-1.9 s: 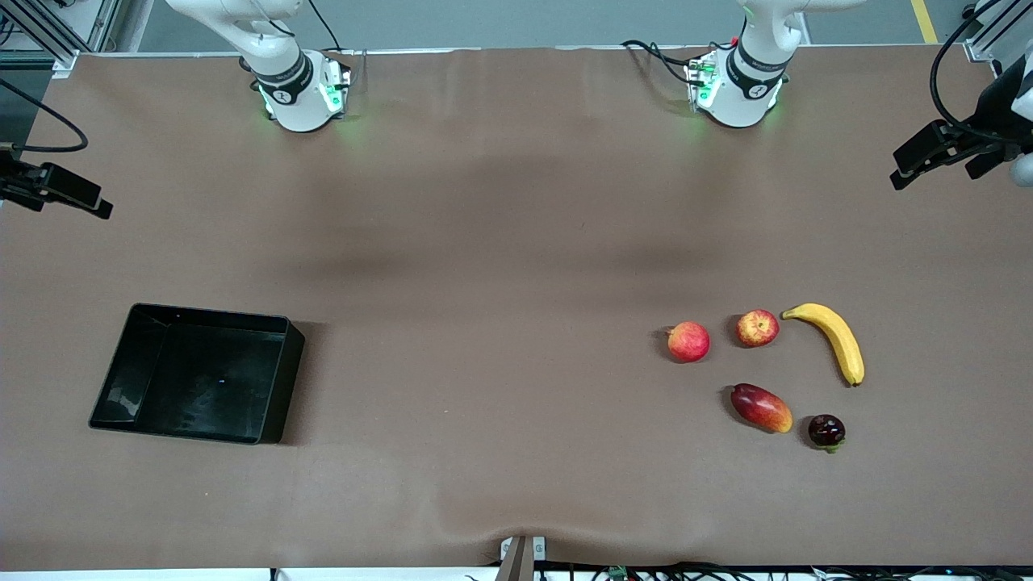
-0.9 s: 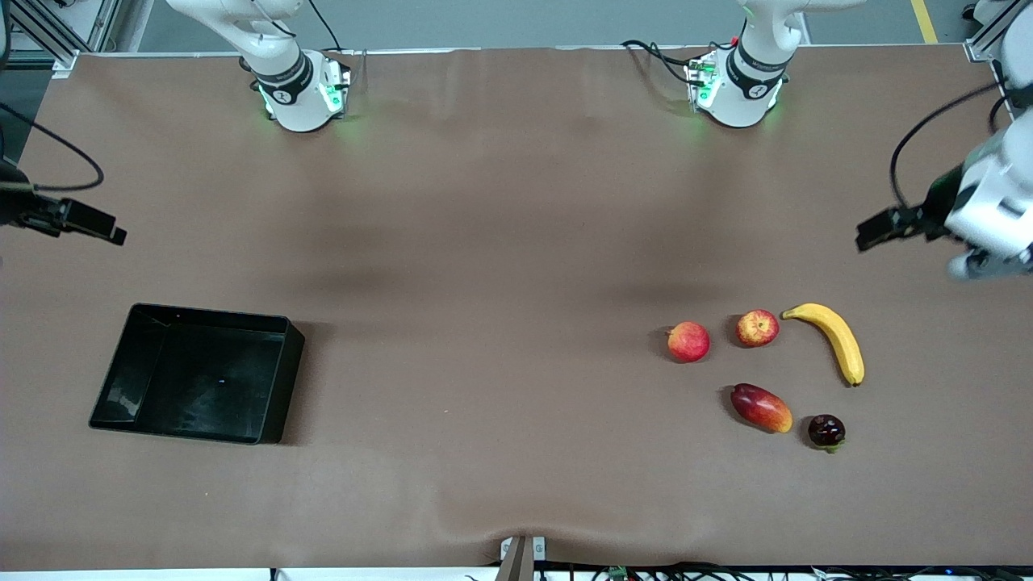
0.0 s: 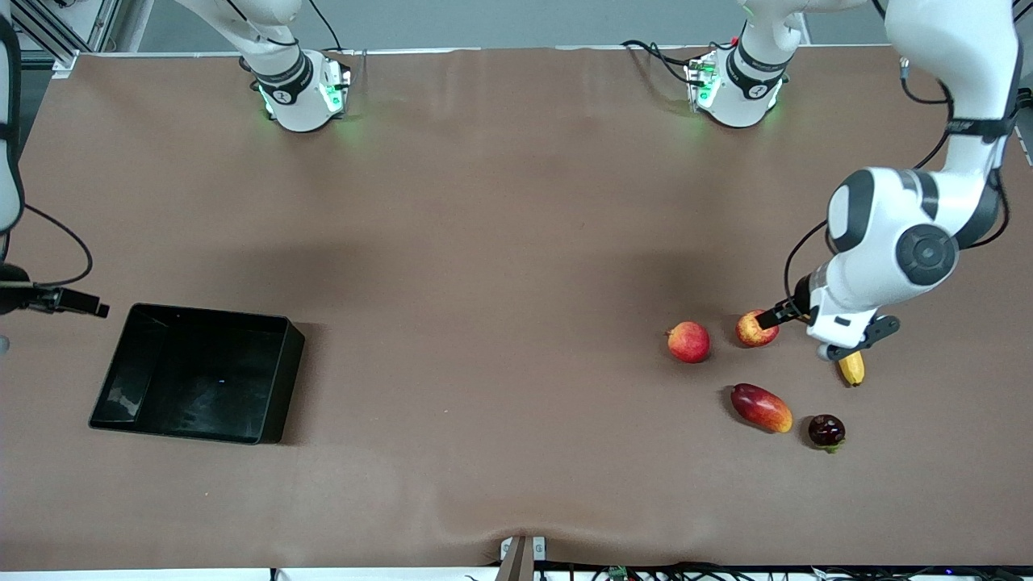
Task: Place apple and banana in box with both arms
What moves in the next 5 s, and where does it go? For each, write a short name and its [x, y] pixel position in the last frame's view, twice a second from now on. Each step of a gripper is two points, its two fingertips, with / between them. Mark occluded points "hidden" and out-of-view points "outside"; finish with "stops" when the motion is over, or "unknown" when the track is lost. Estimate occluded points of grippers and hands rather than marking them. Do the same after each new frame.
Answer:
black box: [199, 373] [199, 373] [199, 373] [200, 367] [202, 354] [233, 337] [319, 315] [443, 290] [498, 289] [560, 292] [568, 292]
red-yellow apple: [757, 328] [757, 328] [757, 328] [759, 323] [763, 312] [734, 301] [667, 292] [639, 294] [633, 291] [604, 279] hidden
robot's left gripper: [764, 321]/[804, 300] [746, 330]/[784, 311] [740, 335]/[777, 316] [743, 337]/[771, 322] [759, 332]/[789, 317] [722, 308]/[754, 291] [641, 300]/[671, 279] [620, 299]/[651, 278] [615, 296]/[647, 276] [591, 282]/[623, 263] [573, 279]/[602, 259]
robot's right gripper: [54, 307]/[103, 311] [60, 349]/[108, 346] [86, 371]/[132, 368] [114, 372]/[143, 371] [130, 369]/[133, 369] [132, 351]/[134, 351] [240, 338]/[243, 338] [358, 310]/[360, 310] [414, 306]/[416, 306] [480, 299]/[482, 299] [459, 313]/[492, 313]

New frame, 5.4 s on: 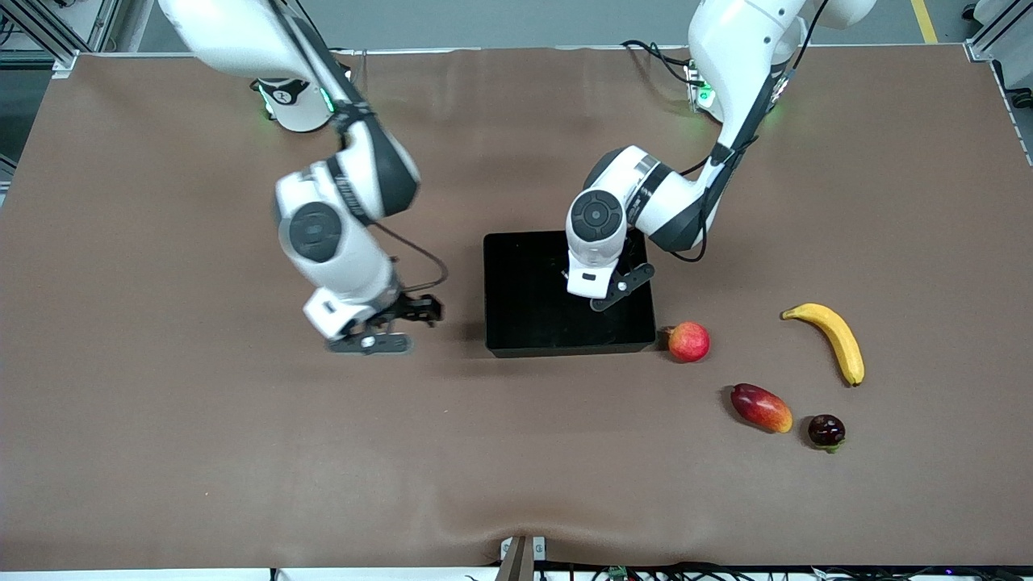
yellow banana: [833, 337] [833, 337] [833, 337] [833, 337] [833, 337] [833, 337] [833, 337] [835, 339] [804, 316] [696, 298] [593, 290]
robot's left gripper: [581, 277]/[608, 259] [584, 281]/[610, 263] [579, 289]/[614, 264] [686, 303]/[727, 274] [783, 328]/[820, 301] [830, 328]/[870, 310] [827, 333]/[862, 317] [831, 334]/[847, 327] [816, 313]/[834, 306] [682, 293]/[699, 283] [579, 286]/[596, 277]
robot's right gripper: [383, 323]/[431, 322] [259, 324]/[311, 320] [185, 297]/[240, 295] [129, 263]/[185, 262] [120, 223]/[179, 225] [72, 211]/[134, 211] [65, 199]/[129, 198] [65, 193]/[129, 192] [56, 191]/[121, 190] stops

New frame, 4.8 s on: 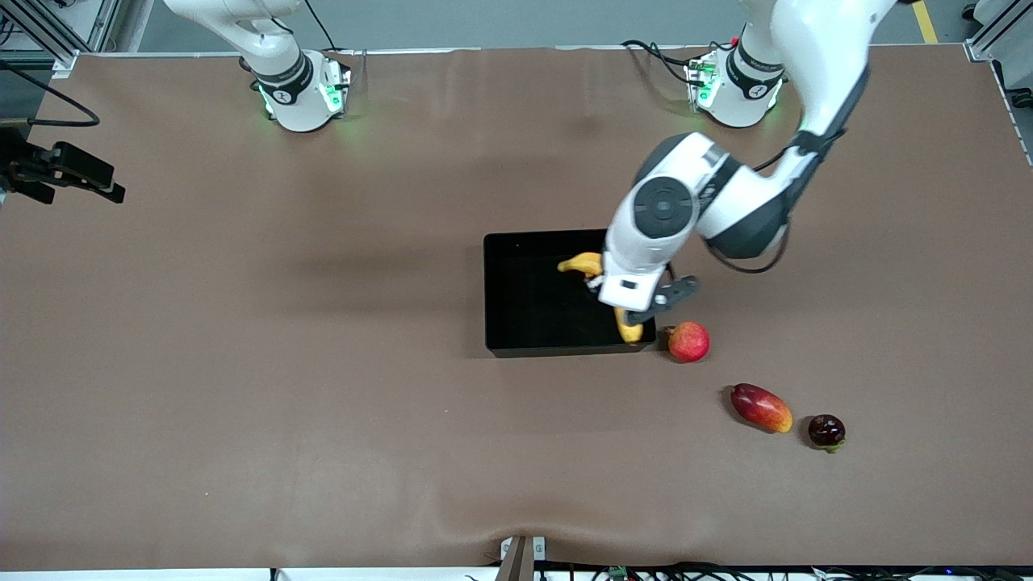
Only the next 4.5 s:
yellow banana: [612, 289] [557, 292] [537, 295] [531, 298] stops
robot's left gripper: [604, 286]/[621, 276] [553, 287]/[570, 280] [535, 287]/[551, 281] [529, 295]/[546, 289] [546, 334]/[588, 320] [695, 340]/[748, 322] [840, 313]/[906, 297] [903, 262]/[973, 253] [888, 204]/[961, 195] [889, 189]/[963, 180]

